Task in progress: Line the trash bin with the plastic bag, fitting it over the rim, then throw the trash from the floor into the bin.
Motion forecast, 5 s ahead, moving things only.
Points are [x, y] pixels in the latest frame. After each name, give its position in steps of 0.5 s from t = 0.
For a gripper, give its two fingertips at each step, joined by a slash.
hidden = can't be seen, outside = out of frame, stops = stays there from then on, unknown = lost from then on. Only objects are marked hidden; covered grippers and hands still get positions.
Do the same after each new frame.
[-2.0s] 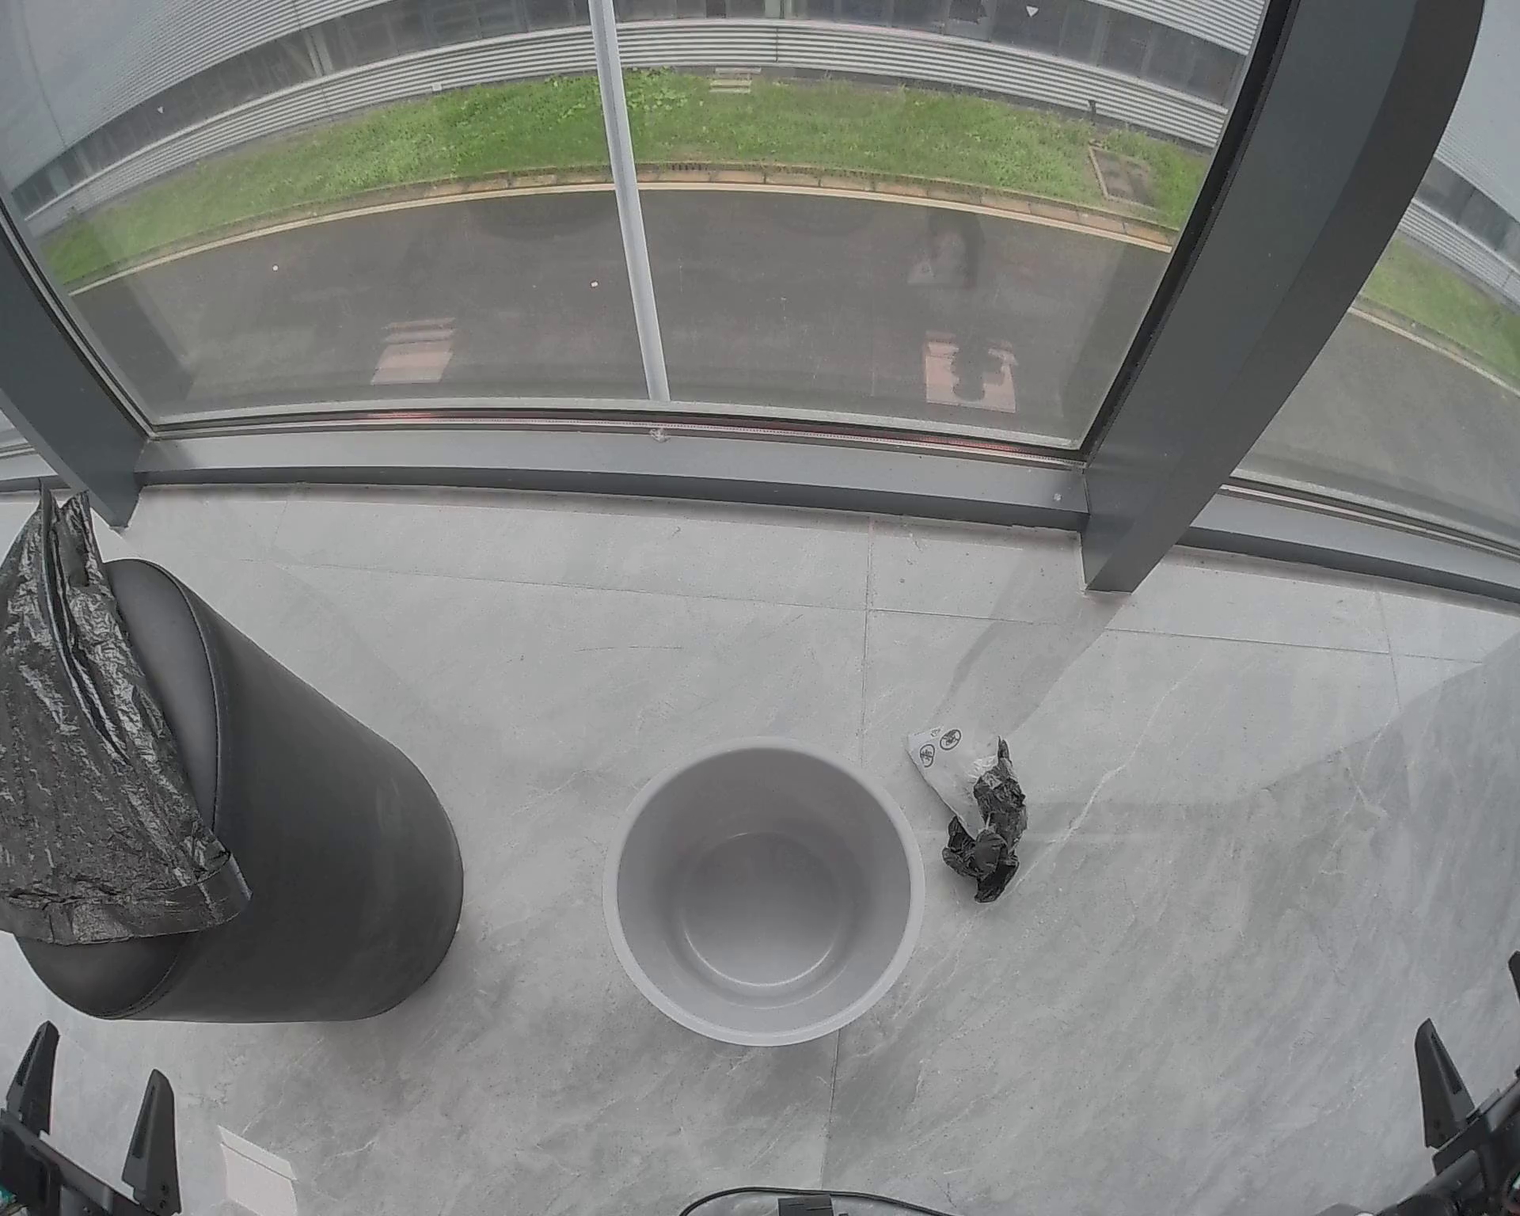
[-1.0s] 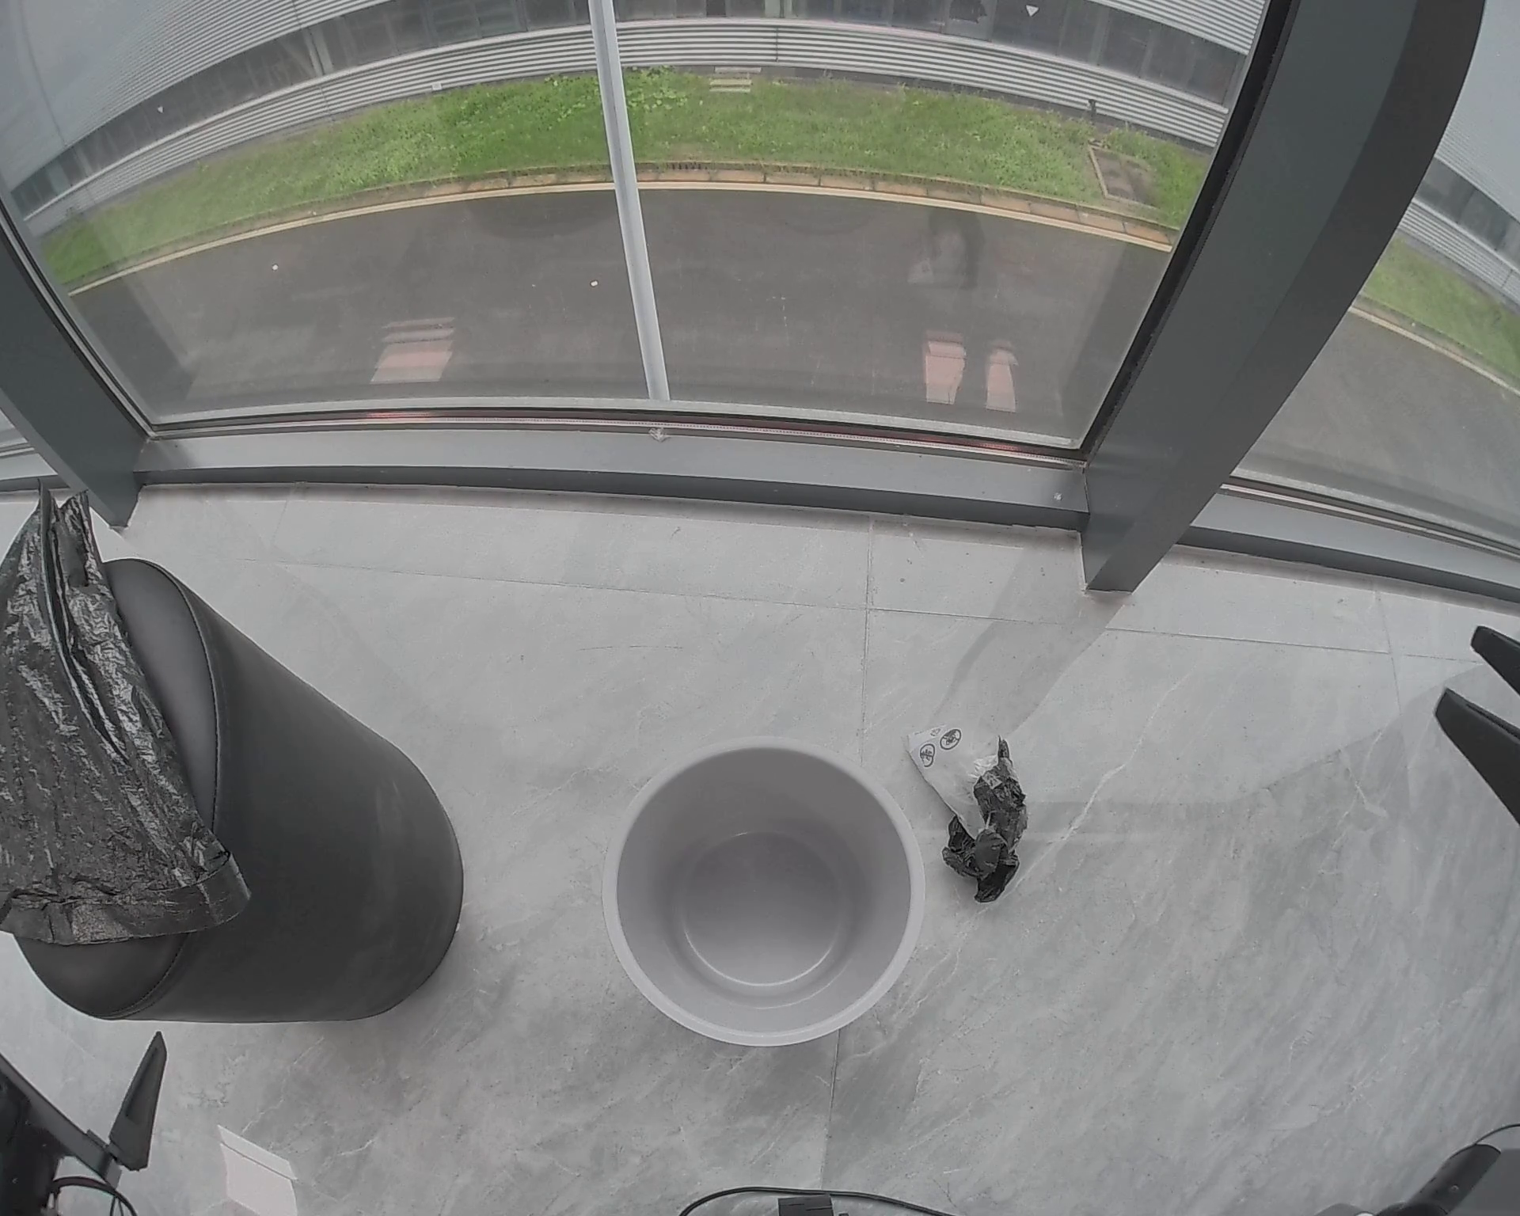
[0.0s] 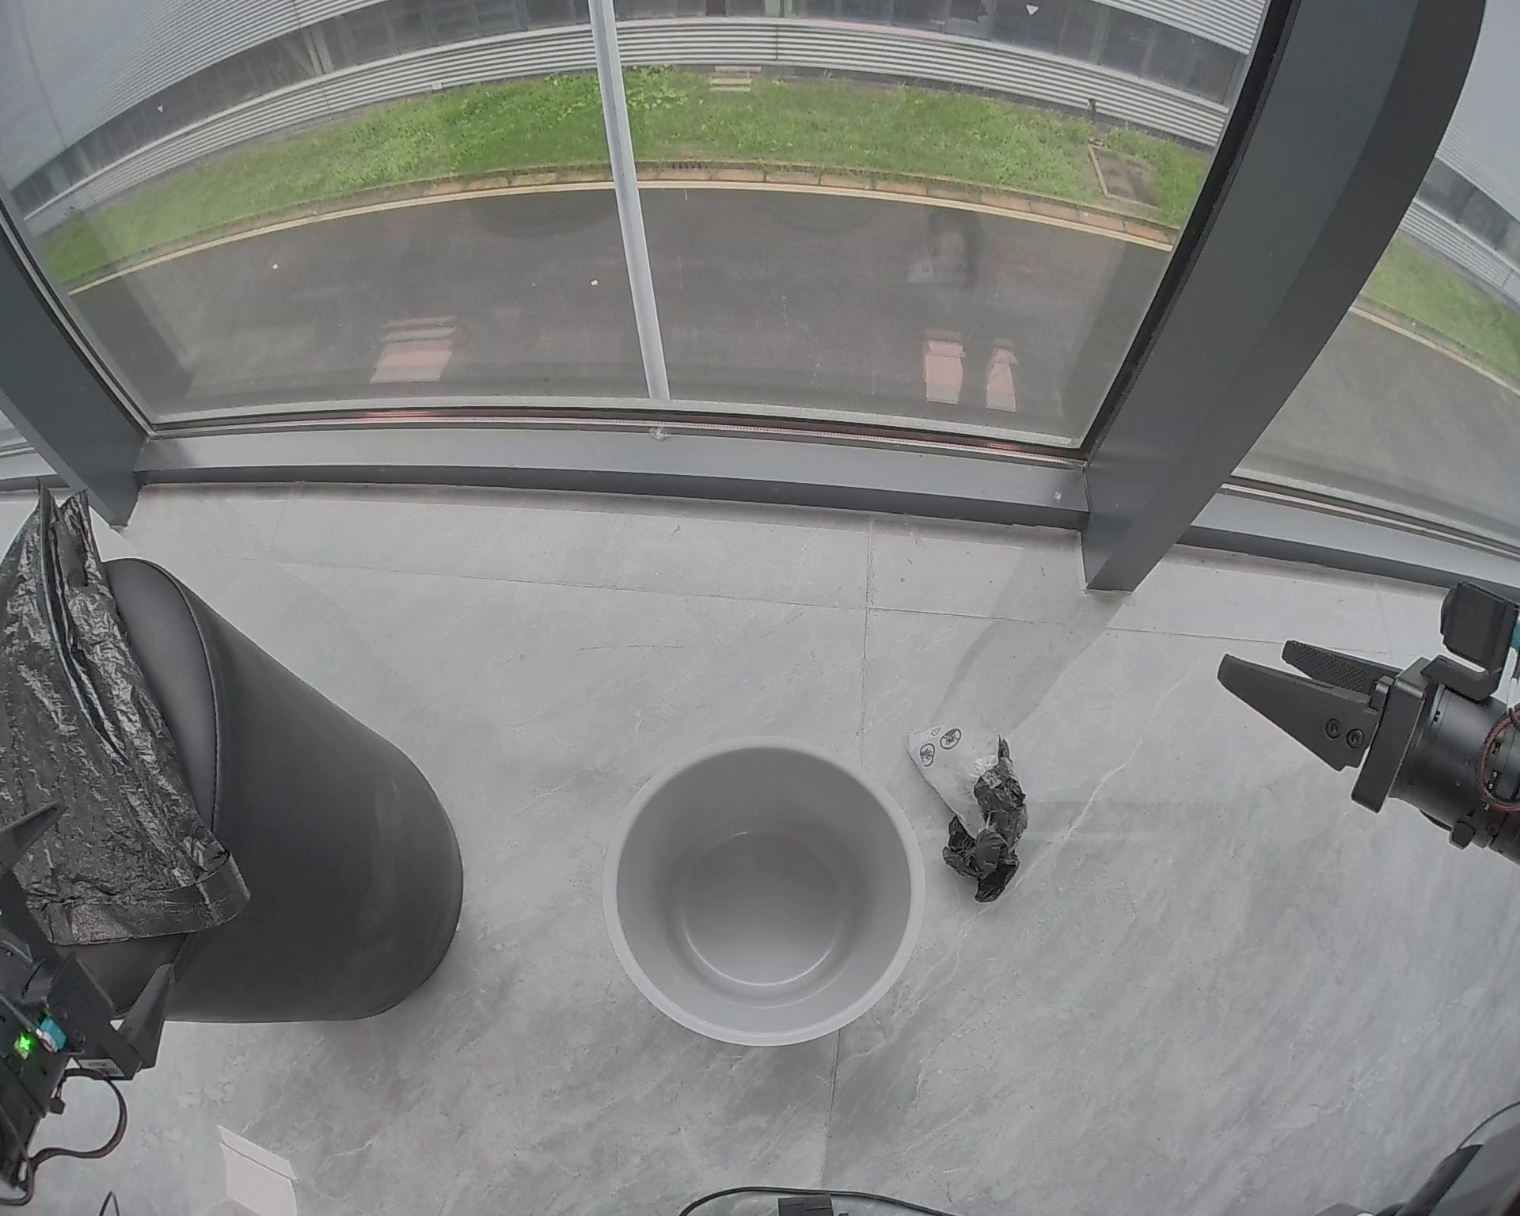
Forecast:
black plastic bag: [86, 765] [86, 765] [86, 765] [86, 762] [76, 736] [71, 724] [70, 711] [63, 695] [52, 677] [57, 629] [81, 636]
robot's left gripper: [73, 816]/[171, 969] [124, 806]/[213, 951] [137, 811]/[232, 950] [126, 772]/[225, 908] [96, 731]/[202, 862] [77, 718]/[186, 842] [95, 685]/[201, 804] [104, 665]/[204, 773] [148, 702]/[153, 707] [117, 541]/[122, 543] [149, 528]/[154, 526]
robot's right gripper: [1229, 669]/[1289, 655] [1218, 677]/[1280, 663] [1207, 679]/[1271, 666] [1202, 688]/[1266, 675] [1201, 692]/[1266, 678] stops

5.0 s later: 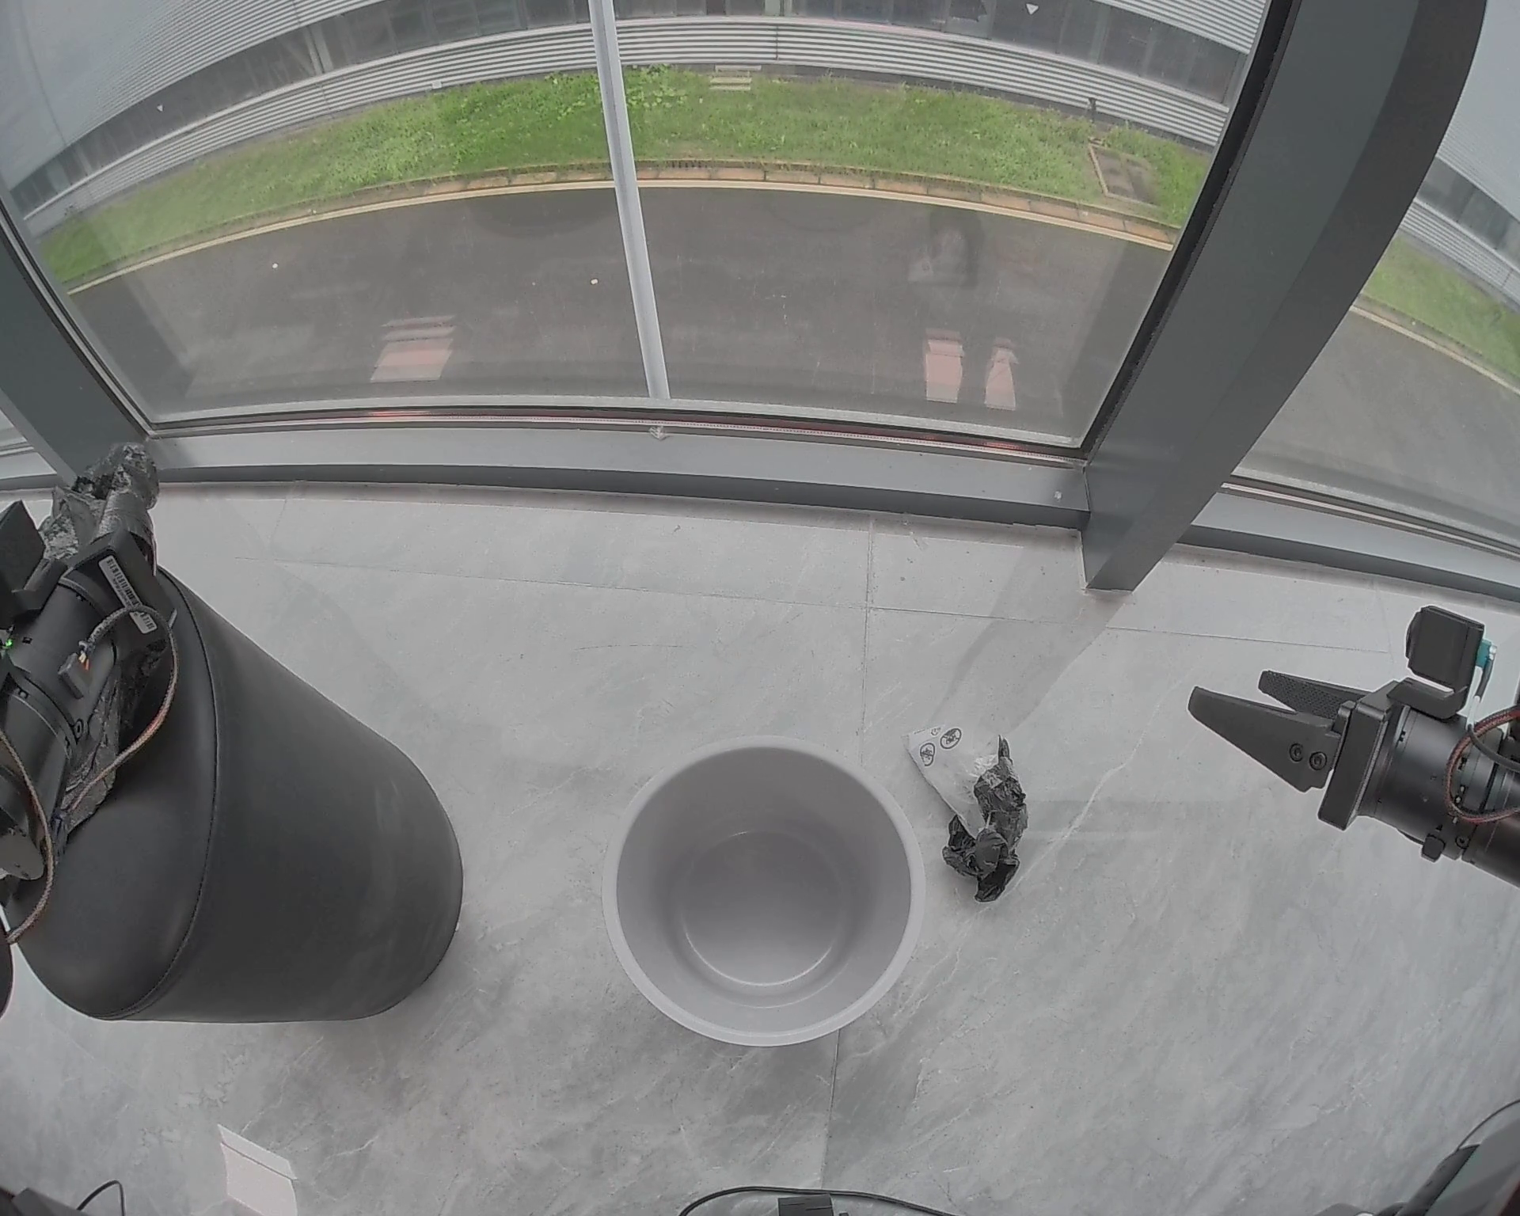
black plastic bag: [81, 636] [181, 617] [312, 603] [427, 604] [546, 569] [665, 534] [657, 506] [638, 489] [623, 470] [613, 456] [605, 454]
robot's left gripper: [149, 528]/[154, 526] [273, 525]/[276, 520] [478, 565]/[480, 558] [531, 506]/[533, 497] [604, 413]/[605, 403] [630, 400]/[632, 390] [650, 388]/[651, 378] [631, 354]/[632, 343] [609, 327]/[609, 316] [597, 317]/[598, 306] [592, 307]/[592, 295]
robot's right gripper: [1199, 701]/[1264, 685] [1167, 705]/[1235, 687] [1129, 744]/[1198, 718] [1033, 712]/[1126, 712] [905, 794]/[1021, 754] [810, 797]/[944, 756] [686, 827]/[841, 776] [657, 792]/[817, 756] [639, 805]/[792, 766] [658, 787]/[807, 751] [645, 764]/[793, 728]

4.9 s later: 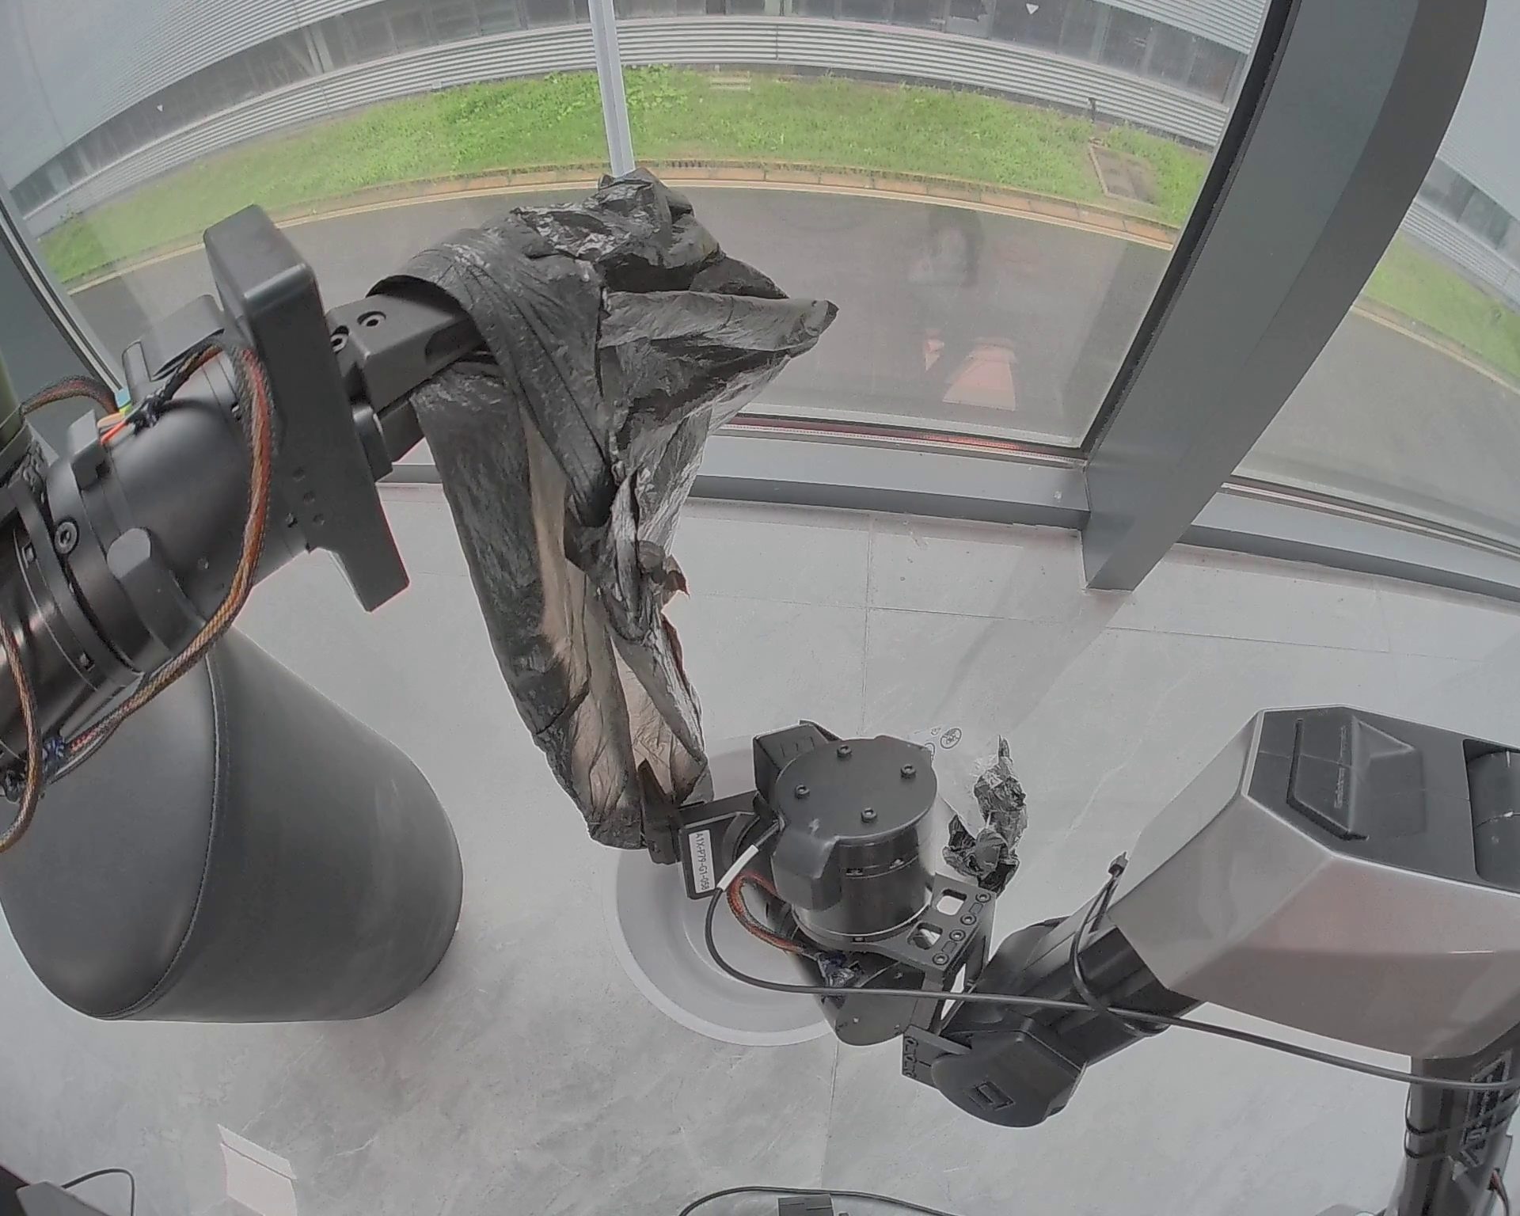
black plastic bag: [606, 456] [601, 447] [603, 444] [616, 557] [625, 654] [649, 745] [704, 841] [754, 882] [778, 880] stops
robot's left gripper: [594, 309]/[594, 297] [587, 303]/[587, 291] [579, 300]/[579, 287] [559, 347]/[559, 336] [556, 388]/[556, 378] [542, 445]/[542, 435] [573, 544]/[573, 535] [637, 628]/[638, 620] [680, 668]/[681, 661] [688, 687]/[689, 680] [685, 695]/[686, 689]
robot's right gripper: [651, 770]/[799, 734] [660, 754]/[767, 727] [712, 741]/[719, 740] [704, 887]/[709, 883] [704, 943]/[709, 938] [732, 1022]/[736, 1017] [781, 1106]/[784, 1100] [837, 1139]/[839, 1134] [869, 1097]/[871, 1092] [841, 1074]/[843, 1070] [843, 1048]/[846, 1045]

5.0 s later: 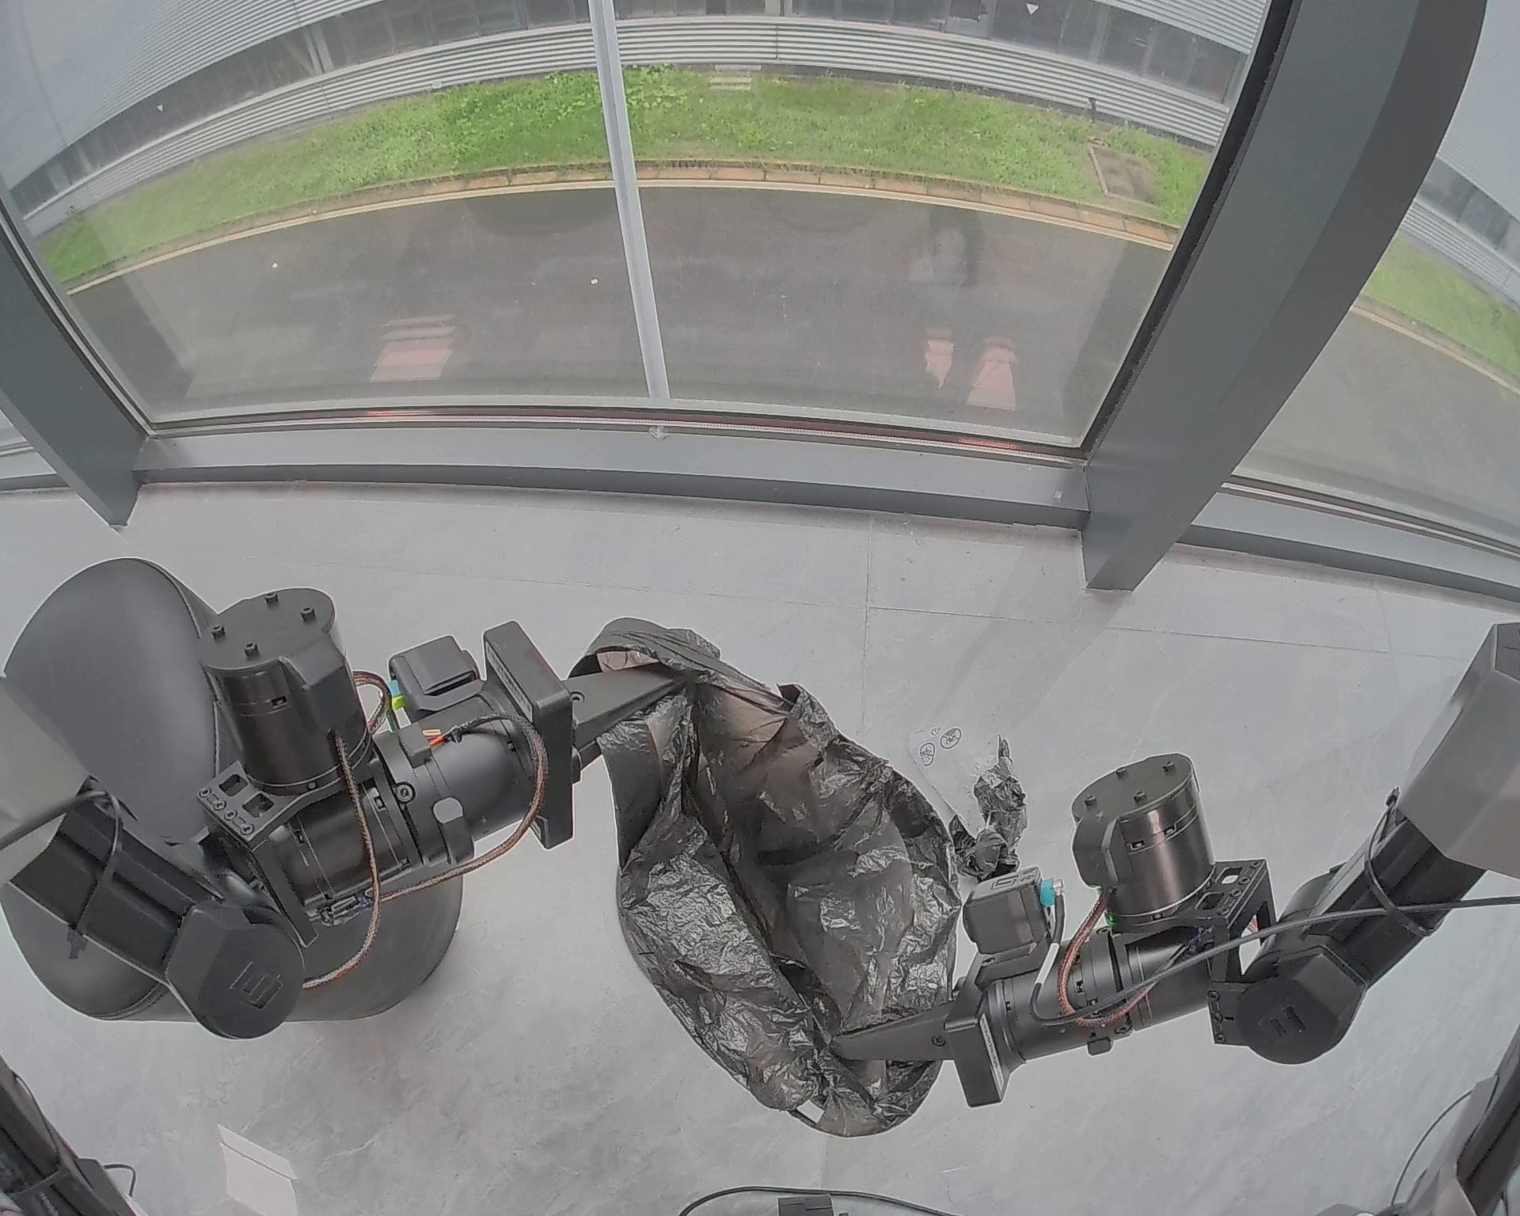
black plastic bag: [777, 876] [774, 860] [765, 829] [763, 827] [774, 848] [784, 894] [786, 919] stops
robot's left gripper: [685, 695]/[686, 689] [699, 701]/[700, 696] [711, 699]/[711, 694] [706, 704]/[707, 699] [704, 732]/[704, 727] [706, 802]/[707, 798] [708, 848]/[710, 843] [711, 850]/[712, 846] [710, 869]/[711, 865] stops
robot's right gripper: [843, 1048]/[846, 1045] [832, 998]/[835, 995] [808, 919]/[812, 916] [805, 912]/[809, 909] [824, 943]/[827, 941] [853, 1002]/[857, 999] [849, 1003]/[852, 1000] [863, 982]/[866, 980] [870, 980]/[873, 978] [831, 986]/[920, 924] [872, 970]/[964, 892]

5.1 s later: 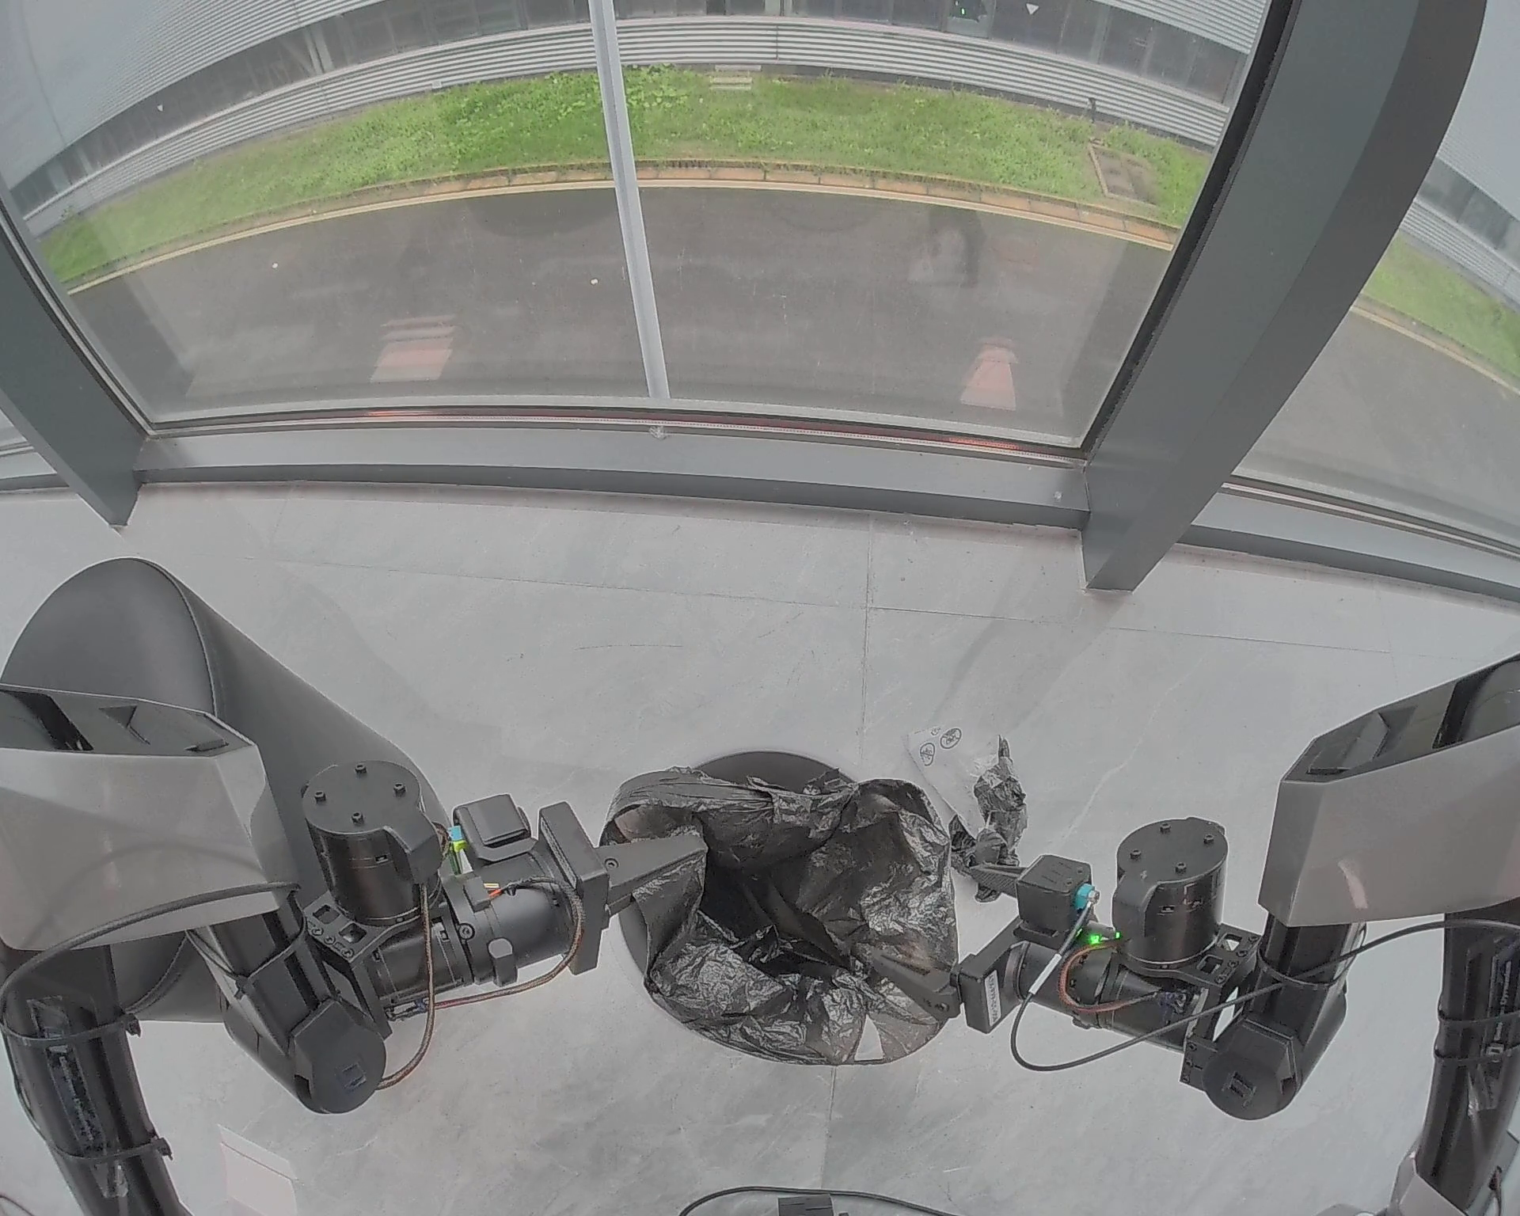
black plastic bag: [786, 912] [781, 914] [779, 914] [769, 903] [760, 895] [755, 888] stops
robot's left gripper: [700, 862]/[701, 858] [701, 863]/[702, 859] [695, 855]/[696, 851] [668, 832]/[670, 828] [672, 837]/[673, 833] [650, 849]/[653, 848] [595, 835]/[599, 835] [601, 822]/[605, 822] [590, 824]/[595, 825] stops
robot's right gripper: [883, 959]/[976, 882] [895, 887]/[999, 832] [897, 875]/[1003, 823] [841, 807]/[954, 754] [794, 787]/[908, 734] [803, 749]/[917, 704] [803, 736]/[919, 692] stops

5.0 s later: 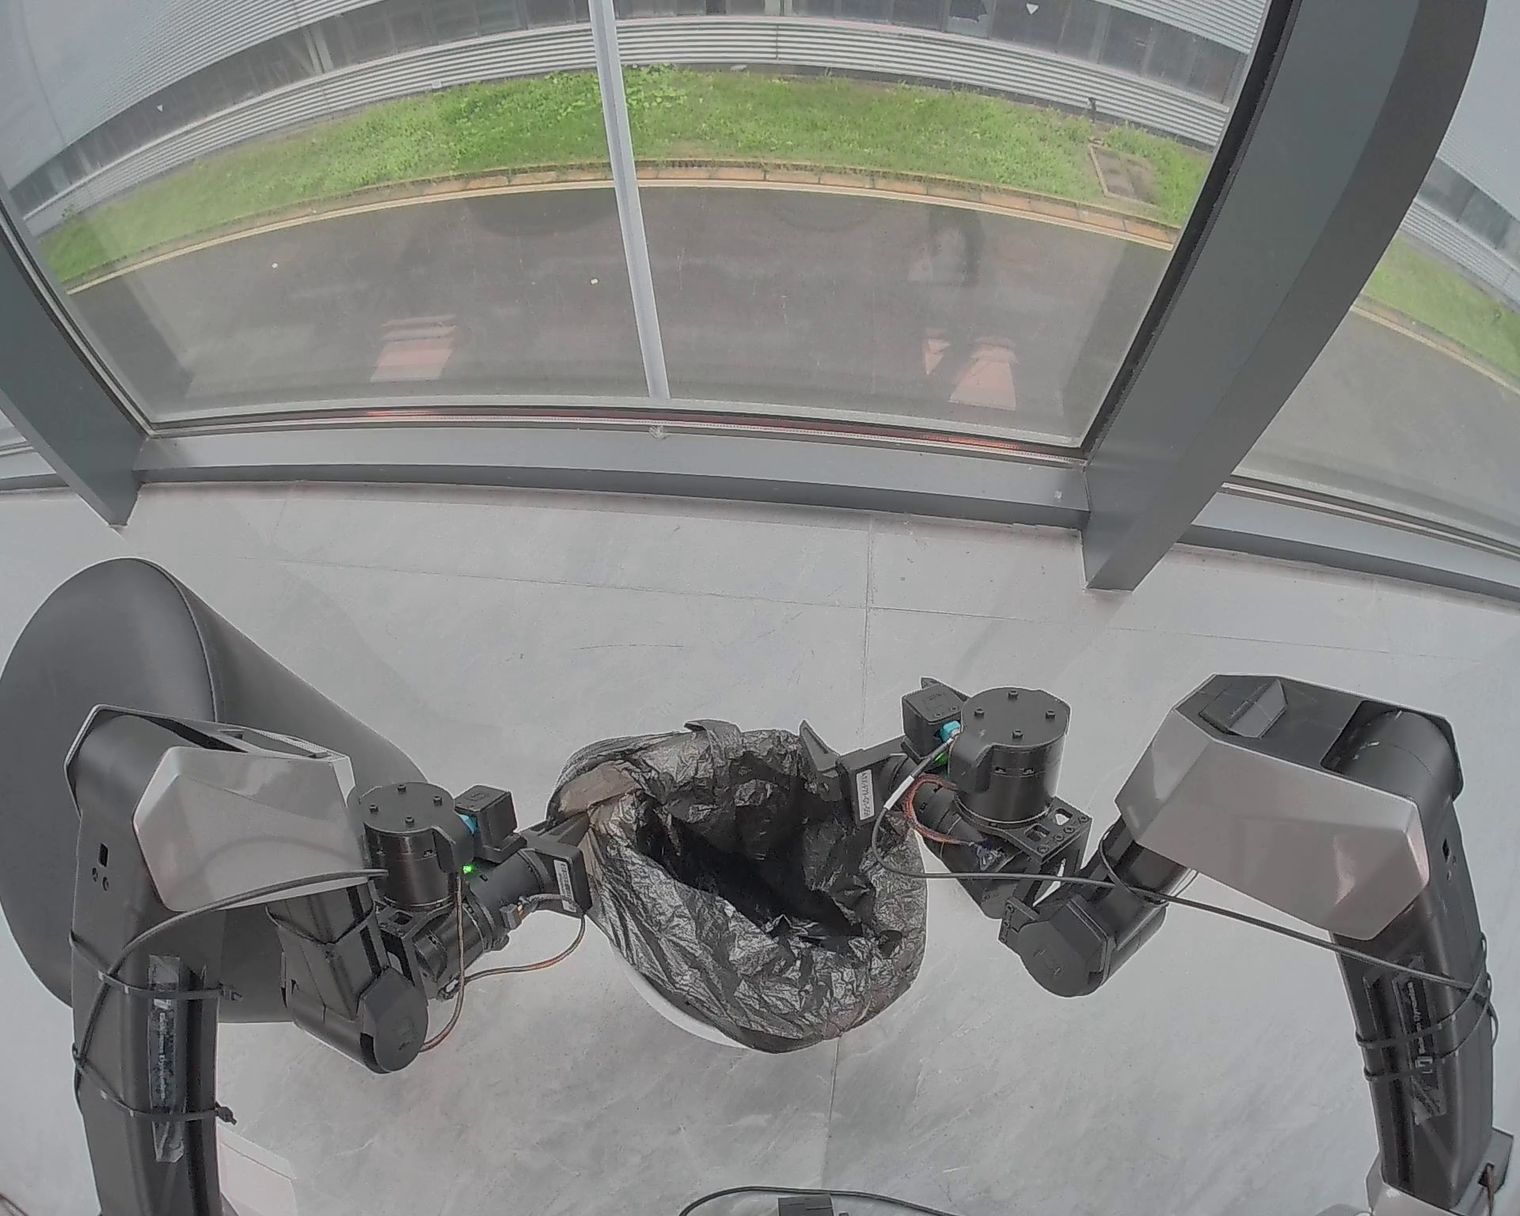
black plastic bag: [748, 881] [771, 887] [793, 892] stops
gray round trash bin: [758, 891] [779, 895] [801, 899] stops
robot's left gripper: [584, 829]/[588, 830] [548, 819]/[643, 838] [553, 810]/[655, 832] [533, 773]/[637, 784] [536, 799]/[636, 808] [552, 831]/[645, 830] [548, 844]/[641, 840] [532, 782]/[647, 803] [689, 853]/[821, 924] [772, 870]/[889, 937] [752, 882]/[861, 945]
robot's right gripper: [811, 731]/[923, 691] [812, 730]/[924, 691] [811, 727]/[924, 688] [814, 725]/[926, 686] [816, 725]/[928, 686] [817, 726]/[929, 687] [819, 718]/[933, 680] [852, 670]/[972, 653] [899, 625]/[1016, 618] stops

